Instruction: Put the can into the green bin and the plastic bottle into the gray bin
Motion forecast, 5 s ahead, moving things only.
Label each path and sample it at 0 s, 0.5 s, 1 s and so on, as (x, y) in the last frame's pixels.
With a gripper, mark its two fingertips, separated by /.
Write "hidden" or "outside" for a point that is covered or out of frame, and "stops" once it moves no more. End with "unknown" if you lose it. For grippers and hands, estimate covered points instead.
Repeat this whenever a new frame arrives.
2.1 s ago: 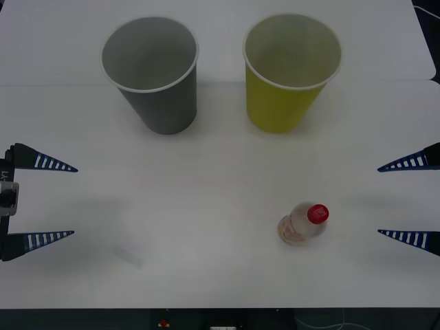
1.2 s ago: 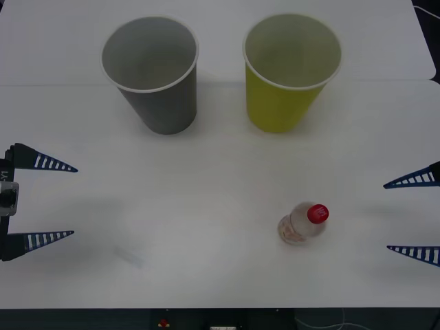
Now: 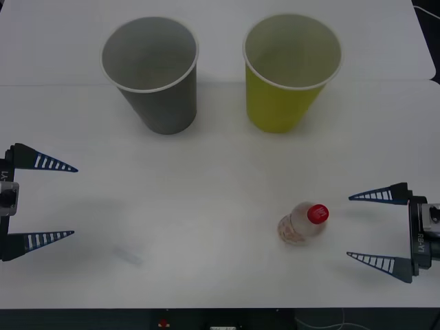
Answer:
plastic bottle with red cap: (302, 223) (302, 223) (302, 223) (302, 222) (303, 217) (306, 209) (308, 192) (301, 163) (291, 125) (266, 74) (212, 28)
robot's right gripper: (349, 254)/(349, 204) (319, 250)/(323, 203) (293, 247)/(300, 202) (293, 238)/(297, 211) (294, 227)/(295, 220) (298, 219)/(299, 212) (299, 204)/(300, 197) (294, 185)/(296, 178) (283, 145)/(286, 140) (264, 94)/(267, 88) (203, 35)/(208, 30)

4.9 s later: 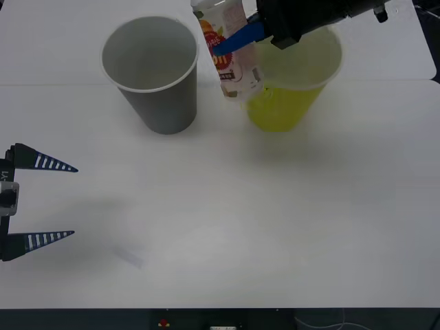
plastic bottle with red cap: (228, 38) (173, 14) (147, 23) (149, 43) (154, 76) stops
robot's right gripper: (220, 47)/(224, 43) (159, 11)/(165, 7) (136, 19)/(143, 16) (127, 31)/(153, 14) (118, 25)/outside (164, 12)/outside (236, 79)/(254, 36) (301, 159)/(308, 104) (353, 212)/(351, 152) (374, 230)/(371, 171) (403, 236)/(394, 178)

